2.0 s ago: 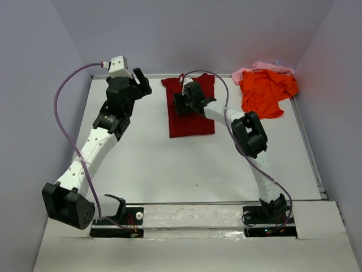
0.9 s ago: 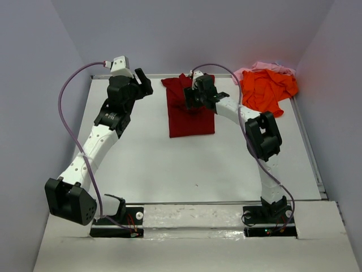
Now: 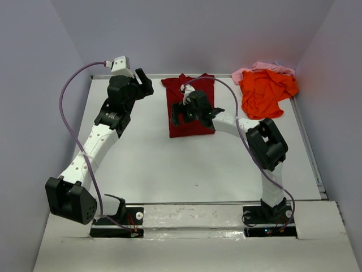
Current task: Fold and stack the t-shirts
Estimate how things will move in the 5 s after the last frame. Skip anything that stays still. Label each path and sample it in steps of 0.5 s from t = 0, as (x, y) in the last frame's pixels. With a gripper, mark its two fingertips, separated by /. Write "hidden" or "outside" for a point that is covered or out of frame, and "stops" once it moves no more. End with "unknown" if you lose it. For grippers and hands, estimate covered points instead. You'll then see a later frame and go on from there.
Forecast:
robot's right gripper: (170, 121)/(184, 115) (168, 124)/(181, 119) (170, 107)/(184, 102) (177, 108)/(191, 103) (178, 110)/(192, 105) (171, 122)/(184, 116) (169, 120)/(182, 114) (170, 122)/(182, 116) (174, 112)/(187, 107) (180, 104)/(193, 99) (179, 99)/(192, 93)

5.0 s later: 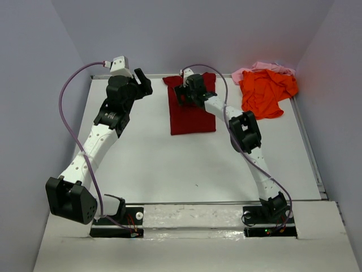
robot's right gripper: (179, 99)/(192, 93) (182, 94)/(197, 87) (198, 90)/(214, 85) (201, 99)/(214, 96) (205, 98)/(205, 98) (195, 94)/(209, 91) (195, 104)/(204, 101) (191, 111)/(201, 107) (188, 101)/(198, 98) (191, 100)/(201, 98) (197, 96)/(212, 93)

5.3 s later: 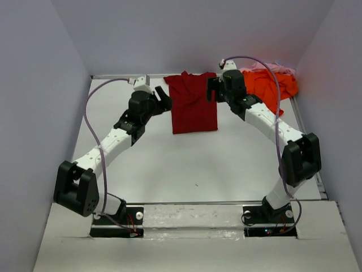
dark red t-shirt: (193, 103) (193, 103) (193, 103) (193, 103) (193, 103) (193, 103) (197, 114) (202, 126) (204, 123) (204, 117) (207, 110)
robot's left gripper: (158, 103)/(171, 99) (166, 133)/(177, 129) (170, 133)/(180, 129) (172, 130)/(181, 127) (173, 130)/(179, 128) (176, 131)/(176, 131) (174, 136)/(174, 136) (173, 147)/(173, 147) (177, 132)/(177, 132) (186, 106)/(186, 106) (186, 97)/(186, 97)
robot's right gripper: (206, 94)/(222, 92) (210, 129)/(225, 130) (209, 130)/(223, 132) (209, 128)/(222, 130) (209, 125)/(220, 127) (212, 125)/(212, 125) (213, 137)/(213, 137) (216, 153)/(216, 153) (220, 138)/(220, 138) (221, 128)/(221, 128) (221, 115)/(221, 115)

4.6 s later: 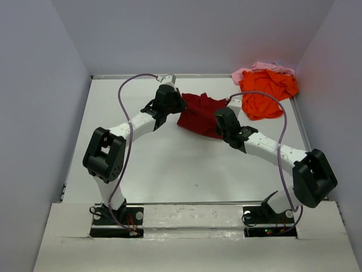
dark red t-shirt: (204, 116) (208, 109) (212, 103) (213, 99) (213, 94) (213, 93) (213, 93) (213, 93) (211, 100) (202, 124) (201, 137)
robot's left gripper: (186, 103)/(186, 103) (186, 95)/(186, 95) (189, 90)/(189, 90) (187, 89)/(187, 89) (190, 80)/(190, 80) (177, 93)/(186, 89) (177, 74)/(189, 71) (165, 86)/(178, 86) (159, 81)/(172, 80) (152, 80)/(165, 77) (157, 85)/(170, 82)
robot's right gripper: (221, 124)/(221, 124) (222, 113)/(222, 113) (231, 98)/(231, 98) (230, 93)/(230, 93) (232, 78)/(234, 78) (226, 86)/(242, 88) (220, 81)/(237, 82) (204, 95)/(218, 95) (201, 105)/(215, 105) (192, 134)/(206, 132) (194, 146)/(209, 144)

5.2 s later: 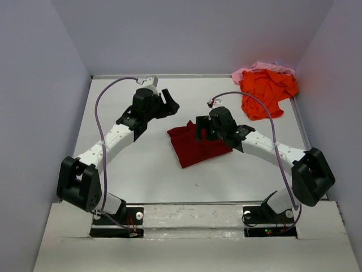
dark red t-shirt: (200, 143) (201, 143) (201, 142) (201, 142) (202, 142) (202, 141) (204, 140) (206, 139) (208, 135) (210, 124) (210, 125)
robot's left gripper: (165, 108)/(178, 105) (161, 134)/(173, 129) (166, 137)/(177, 133) (172, 135)/(183, 132) (169, 141)/(180, 138) (176, 141)/(178, 141) (181, 139)/(181, 139) (182, 133)/(182, 133) (185, 125)/(185, 125) (189, 114)/(189, 114) (178, 122)/(186, 120)
robot's right gripper: (195, 134)/(211, 132) (206, 135)/(221, 134) (205, 129)/(220, 128) (204, 129)/(218, 127) (204, 128)/(218, 127) (206, 127)/(214, 127) (212, 128)/(212, 128) (218, 121)/(218, 121) (225, 117)/(225, 117) (227, 103)/(227, 103) (217, 109)/(230, 109)

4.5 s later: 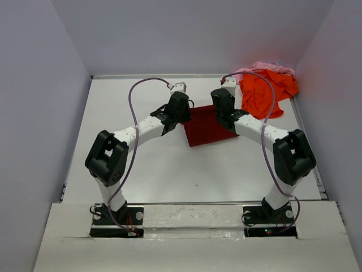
dark red t-shirt: (210, 124) (210, 125) (209, 125) (209, 124) (208, 124) (208, 123) (208, 123) (208, 123) (208, 123) (208, 121) (208, 112)
robot's left gripper: (189, 114)/(189, 114) (178, 122)/(186, 120) (172, 108)/(183, 107) (162, 92)/(173, 91) (161, 89)/(172, 88) stops
robot's right gripper: (227, 103)/(227, 103) (217, 109)/(230, 109) (221, 101)/(237, 102) (205, 116)/(219, 115) (202, 122)/(215, 121) (193, 108)/(207, 107) (183, 122)/(195, 120) (185, 119)/(198, 116) (195, 101)/(210, 99) (208, 117)/(222, 116) (207, 107)/(220, 108)

